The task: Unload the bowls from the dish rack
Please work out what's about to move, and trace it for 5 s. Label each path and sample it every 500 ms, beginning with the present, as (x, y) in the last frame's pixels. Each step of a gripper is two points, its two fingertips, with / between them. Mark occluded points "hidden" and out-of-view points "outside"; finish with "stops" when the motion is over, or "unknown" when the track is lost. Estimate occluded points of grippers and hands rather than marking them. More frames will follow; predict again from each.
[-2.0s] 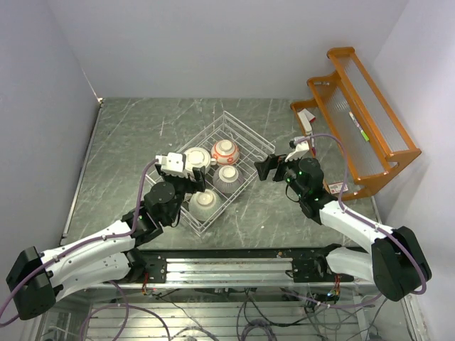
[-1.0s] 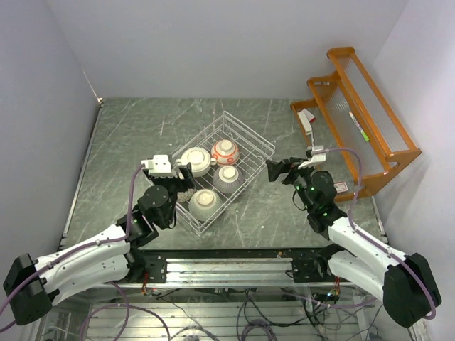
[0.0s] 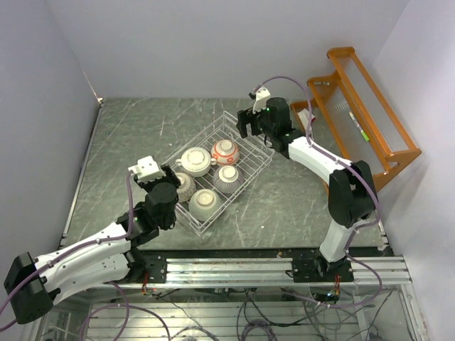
white wire dish rack: (212, 173) (212, 173) (212, 173) (212, 173) (212, 171) (210, 161) (218, 153) (224, 150) (225, 145) (226, 138) (227, 132)
red and white patterned bowl: (225, 152) (225, 152) (225, 152) (225, 152) (226, 151) (228, 146) (239, 145) (248, 146) (250, 140) (250, 133) (249, 127)
grey-purple ribbed bowl: (228, 179) (228, 179) (228, 179) (228, 179) (227, 178) (222, 171) (224, 167) (228, 164) (229, 158) (230, 151) (231, 145)
pale green bowl: (205, 204) (205, 204) (205, 204) (205, 204) (203, 202) (194, 189) (191, 174) (194, 165) (195, 159) (196, 153) (197, 147)
white two-handled bowl: (196, 161) (196, 161) (196, 161) (196, 161) (196, 159) (197, 148) (209, 139) (220, 134) (222, 129) (221, 123) (221, 118)
brown speckled bowl: (181, 188) (181, 188) (181, 188) (181, 188) (181, 185) (176, 167) (182, 150) (192, 140) (193, 134) (193, 128) (193, 123)
robot's right gripper: (237, 125)/(255, 117) (237, 121)/(248, 114) (237, 129)/(247, 123) (242, 132)/(246, 129) (243, 131)/(244, 130) (249, 128)/(250, 128) (266, 135)/(267, 135) (277, 140)/(278, 140) (276, 134)/(278, 134) (276, 127)/(277, 127) (275, 119)/(276, 119)

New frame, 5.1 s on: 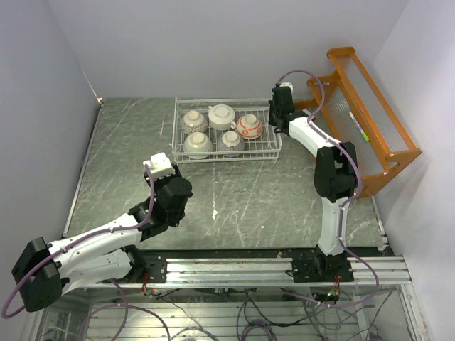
robot's left gripper: (157, 170)/(171, 166) (157, 170)/(170, 165) (158, 169)/(172, 165) (173, 165)/(189, 163) (176, 164)/(192, 162) (179, 166)/(196, 166) stops
robot's right gripper: (275, 119)/(276, 119) (274, 110)/(280, 111) (277, 90)/(296, 94) (236, 111)/(260, 108) (241, 105)/(263, 105) (242, 111)/(262, 110) (243, 114)/(259, 113) (244, 119)/(260, 117) stops

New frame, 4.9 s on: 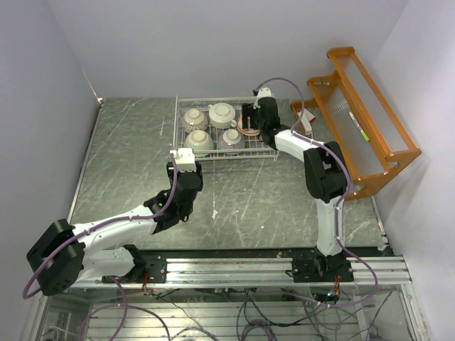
red and white patterned bowl: (250, 124) (250, 123) (250, 123) (250, 123) (250, 123) (250, 123) (252, 119) (257, 120) (260, 135) (259, 149) (254, 155)
robot's left gripper: (180, 166)/(196, 166) (181, 166)/(196, 166) (181, 166)/(196, 166) (181, 165)/(196, 165) (182, 166)/(196, 165) (182, 166)/(196, 165) (182, 165)/(196, 165) (185, 166)/(201, 166) (204, 166)/(220, 170) (216, 168)/(227, 173) (223, 178)/(228, 181)
robot's right gripper: (244, 119)/(261, 116) (242, 116)/(259, 114) (244, 117)/(258, 114) (246, 116)/(256, 115) (246, 117)/(256, 115) (247, 118)/(258, 116) (249, 111)/(260, 110) (256, 108)/(267, 107) (264, 124)/(275, 124) (263, 142)/(273, 141) (260, 147)/(268, 146)

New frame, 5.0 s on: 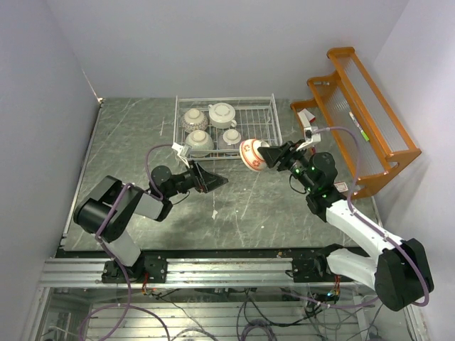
red and white patterned bowl: (254, 155) (247, 163) (240, 165) (236, 165) (230, 168) (225, 171) (223, 170) (222, 169) (227, 170) (228, 166) (222, 159)
robot's left gripper: (223, 178)/(228, 180) (223, 176)/(227, 179) (223, 174)/(227, 177) (223, 173)/(227, 176) (223, 171)/(226, 173) (222, 170)/(225, 171) (223, 170)/(223, 170) (223, 171)/(223, 171) (228, 172)/(228, 172) (229, 172)/(229, 172) (226, 162)/(226, 162)
robot's right gripper: (260, 148)/(268, 147) (254, 156)/(261, 155) (249, 158)/(254, 158) (246, 158)/(249, 158) (239, 160)/(242, 160) (233, 164)/(236, 164) (231, 164)/(234, 164) (231, 164)/(234, 165) (239, 166)/(242, 166) (249, 162)/(254, 163) (257, 157)/(263, 154)

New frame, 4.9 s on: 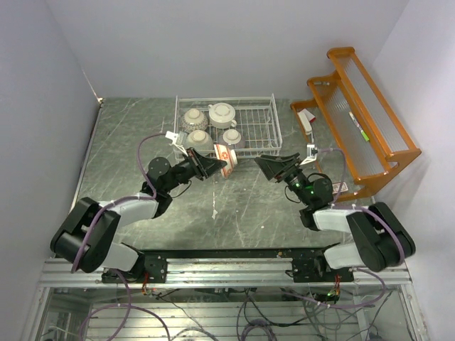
red and white patterned bowl: (225, 159) (196, 157) (167, 167) (148, 174) (138, 170) (133, 169) (132, 170) (135, 166) stops
robot's left gripper: (226, 162)/(226, 162) (208, 157)/(208, 157) (171, 166)/(171, 166) (154, 166)/(154, 166) (149, 158)/(149, 158) (142, 163)/(142, 163) (142, 163)/(144, 162) (146, 163)/(150, 160) (144, 159)/(152, 153) (144, 154)/(154, 145) (155, 157)/(167, 149)
robot's right gripper: (256, 157)/(262, 155) (266, 155)/(277, 154) (270, 160)/(285, 161) (271, 161)/(287, 162) (271, 162)/(287, 163) (271, 162)/(286, 163) (270, 162)/(286, 163) (270, 162)/(286, 164) (270, 162)/(286, 164) (252, 157)/(270, 156) (237, 135)/(259, 132)

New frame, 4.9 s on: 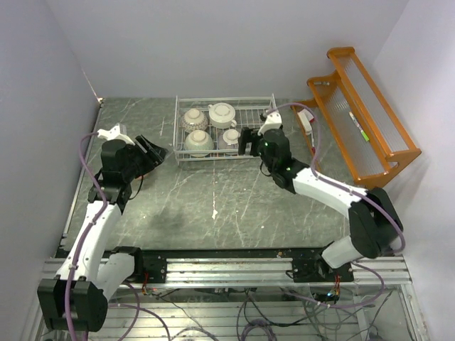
grey-purple ribbed bowl: (232, 141) (232, 141) (232, 141) (232, 141) (232, 141) (232, 141) (231, 141) (231, 140) (233, 138) (235, 134) (236, 128)
robot's left gripper: (155, 158)/(166, 150) (159, 161)/(174, 152) (159, 160)/(175, 151) (162, 161)/(178, 153) (163, 160)/(178, 153) (163, 160)/(178, 153) (163, 161)/(178, 153) (164, 161)/(179, 153) (164, 161)/(179, 154) (164, 161)/(179, 154) (172, 159)/(184, 153)
robot's right gripper: (239, 138)/(261, 136) (222, 133)/(245, 127) (221, 139)/(241, 134) (224, 137)/(238, 133) (224, 136)/(238, 132) (223, 135)/(238, 132) (224, 133)/(236, 131) (226, 133)/(236, 130) (228, 129)/(238, 126) (229, 124)/(240, 121) (233, 119)/(245, 117)

